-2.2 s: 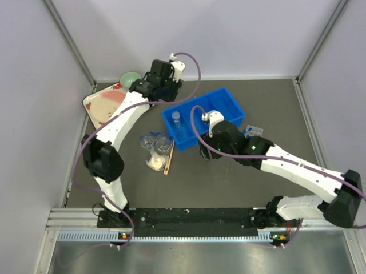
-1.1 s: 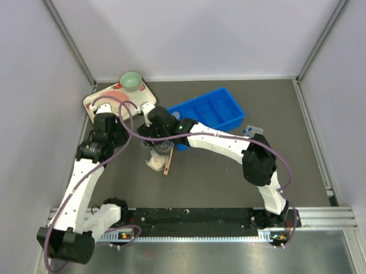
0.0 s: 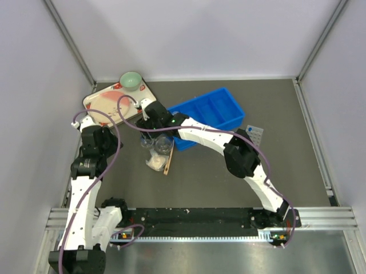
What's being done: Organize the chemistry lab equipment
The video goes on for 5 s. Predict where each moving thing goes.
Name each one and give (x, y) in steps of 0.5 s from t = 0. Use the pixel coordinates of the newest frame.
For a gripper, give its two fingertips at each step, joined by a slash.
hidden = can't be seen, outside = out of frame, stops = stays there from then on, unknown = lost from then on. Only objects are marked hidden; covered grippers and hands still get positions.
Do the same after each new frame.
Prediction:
small glass beaker: (147, 142) (147, 142) (147, 142) (147, 142) (146, 141) (147, 138) (158, 114) (179, 122) (180, 130) stops
robot's left gripper: (107, 147)/(118, 140) (109, 147)/(119, 140) (109, 147)/(120, 140) (109, 147)/(120, 140) (110, 147)/(120, 140) (110, 147)/(120, 140) (111, 148)/(122, 141) (113, 147)/(124, 140) (113, 148)/(130, 139) stops
robot's right gripper: (143, 137)/(153, 129) (146, 140)/(154, 134) (148, 140)/(153, 136) (150, 140)/(151, 139) (149, 140)/(150, 140) (148, 132)/(149, 132) (172, 97)/(172, 97) (186, 116)/(186, 116) (184, 126)/(185, 126) (183, 129)/(184, 129) (185, 129)/(185, 129)

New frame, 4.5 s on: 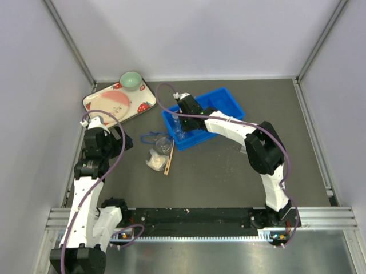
robot's left gripper: (113, 148)/(130, 139) (113, 148)/(130, 139) (114, 148)/(131, 139) (121, 146)/(137, 139) (142, 142)/(160, 140) (150, 142)/(168, 142) (154, 143)/(172, 145) (155, 142)/(173, 145) (156, 142)/(172, 145) (156, 142)/(172, 145) (154, 135)/(170, 138)
robot's right gripper: (183, 129)/(184, 129) (185, 129)/(185, 129) (182, 130)/(187, 129) (188, 120)/(195, 118) (199, 122)/(212, 118) (207, 135)/(223, 130) (207, 137)/(222, 132) (207, 139)/(223, 134) stops

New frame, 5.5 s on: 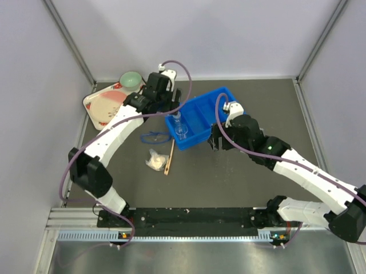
robot's left gripper: (159, 104)/(176, 108) (181, 92)/(194, 100) (186, 101)/(198, 111) (190, 108)/(201, 117) (190, 112)/(200, 122) (190, 112)/(200, 121) (188, 109)/(200, 119) (189, 99)/(202, 111) (172, 79)/(191, 89) (133, 119)/(155, 120) (111, 142)/(131, 135)
robot's right gripper: (209, 140)/(224, 135) (216, 143)/(231, 138) (217, 147)/(233, 142) (218, 148)/(233, 143) (218, 150)/(233, 145) (217, 150)/(233, 145) (218, 152)/(232, 146) (218, 152)/(233, 146) (211, 152)/(225, 146) (174, 160)/(187, 150) (157, 167)/(168, 156)

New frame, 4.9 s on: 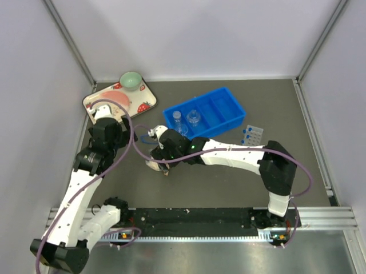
plastic bag with white contents: (157, 162) (157, 162) (156, 163) (158, 162) (174, 135) (195, 115) (197, 123) stops
robot's left gripper: (112, 138)/(132, 131) (107, 156)/(125, 144) (105, 156)/(122, 144) (105, 156)/(123, 144) (106, 156)/(124, 144) (108, 155)/(126, 144) (112, 155)/(130, 144) stops
robot's right gripper: (160, 167)/(171, 156) (148, 166)/(159, 156) (151, 168)/(156, 162) (156, 164)/(156, 164) (169, 128)/(169, 127) (198, 112)/(198, 112) (196, 124)/(197, 124) (197, 128)/(197, 128) (193, 128)/(202, 126) (185, 115)/(196, 112) (163, 143)/(173, 136)

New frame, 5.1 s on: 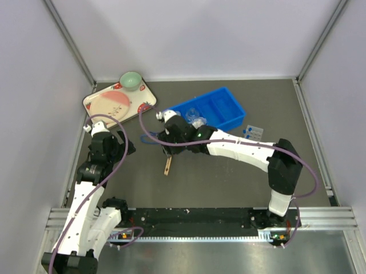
wooden test tube clamp: (169, 158) (169, 158) (169, 158) (168, 158) (172, 157) (186, 134) (205, 108) (213, 103) (211, 106) (212, 112) (213, 114)
robot's left gripper: (113, 153)/(131, 144) (114, 153)/(132, 144) (115, 154)/(133, 145) (116, 154)/(134, 145) (116, 154)/(134, 145) (118, 153)/(136, 146) (126, 148)/(144, 143) (130, 147)/(147, 142) stops
robot's right gripper: (165, 151)/(175, 145) (163, 165)/(176, 161) (161, 164)/(172, 162) (168, 164)/(169, 164) (174, 164)/(175, 164) (187, 134)/(188, 133) (210, 114)/(211, 114) (215, 109)/(216, 109) (213, 113)/(214, 113) (215, 121)/(215, 121) (213, 124)/(220, 122)

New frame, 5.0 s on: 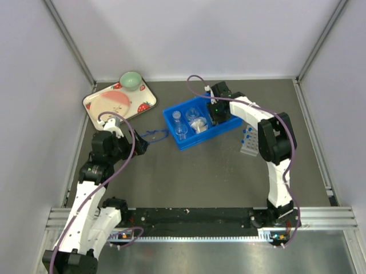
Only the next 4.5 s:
blue safety glasses: (153, 136) (153, 136) (153, 136) (153, 136) (153, 136) (151, 138) (152, 142) (156, 146) stops
robot's left gripper: (131, 147)/(148, 143) (131, 149)/(148, 143) (130, 128)/(148, 129) (137, 129)/(152, 135) (141, 132)/(155, 139) (143, 138)/(155, 143) (148, 148)/(157, 150) (156, 146)/(157, 146) (148, 145)/(158, 147) (151, 152)/(159, 153)
robot's right gripper: (213, 124)/(220, 122) (208, 107)/(216, 104) (201, 121)/(210, 116) (206, 153)/(213, 147) (213, 158)/(221, 152) (214, 158)/(221, 152) (217, 160)/(222, 156) (209, 163)/(215, 159) (205, 166)/(210, 162) (205, 165)/(210, 161)

